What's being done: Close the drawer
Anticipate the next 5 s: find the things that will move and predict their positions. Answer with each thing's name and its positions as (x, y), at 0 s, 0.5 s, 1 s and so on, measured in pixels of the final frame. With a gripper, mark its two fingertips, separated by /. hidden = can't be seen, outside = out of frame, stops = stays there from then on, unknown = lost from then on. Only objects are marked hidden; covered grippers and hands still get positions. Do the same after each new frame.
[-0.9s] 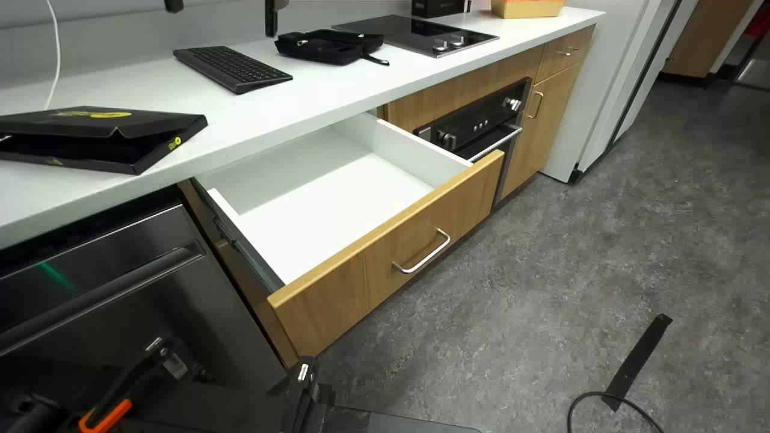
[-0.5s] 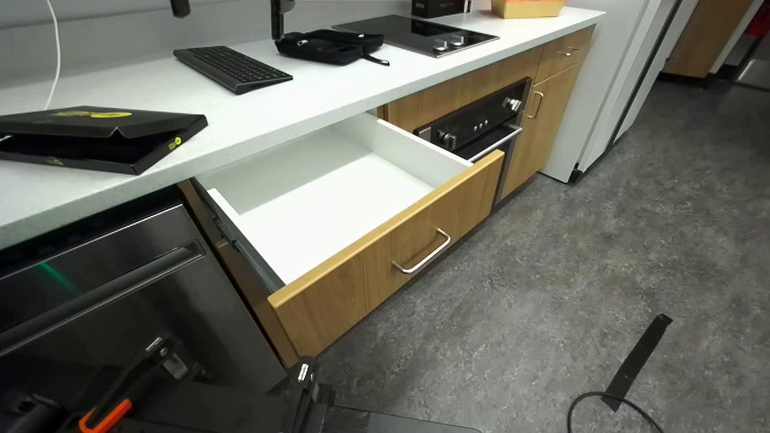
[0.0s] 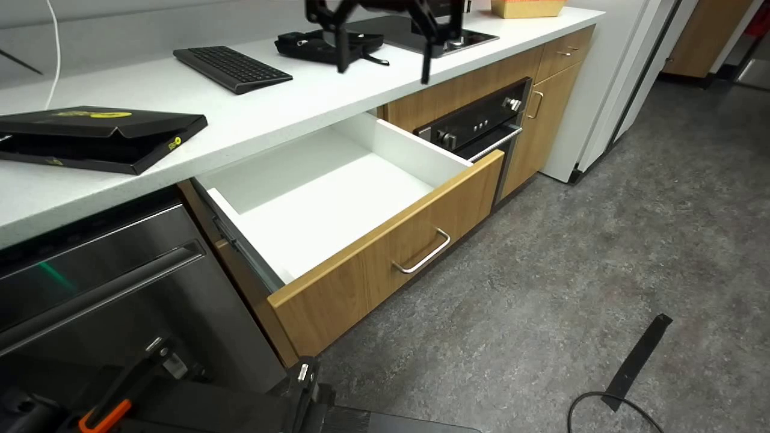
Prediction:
wooden drawer with metal handle: (349, 221) (349, 221) (349, 221) (349, 221) (349, 221) (336, 214) (320, 205) (303, 195) (301, 193) (296, 191) (281, 184)
black two-finger gripper: (342, 72)/(425, 84) (394, 128)/(472, 145) (430, 158)/(502, 177) (471, 196)/(538, 218) (485, 227)/(538, 254) (459, 220)/(503, 245) (424, 210)/(465, 231) (385, 197)/(426, 215) (388, 199)/(429, 217) (378, 193)/(415, 212) (350, 186)/(385, 203)

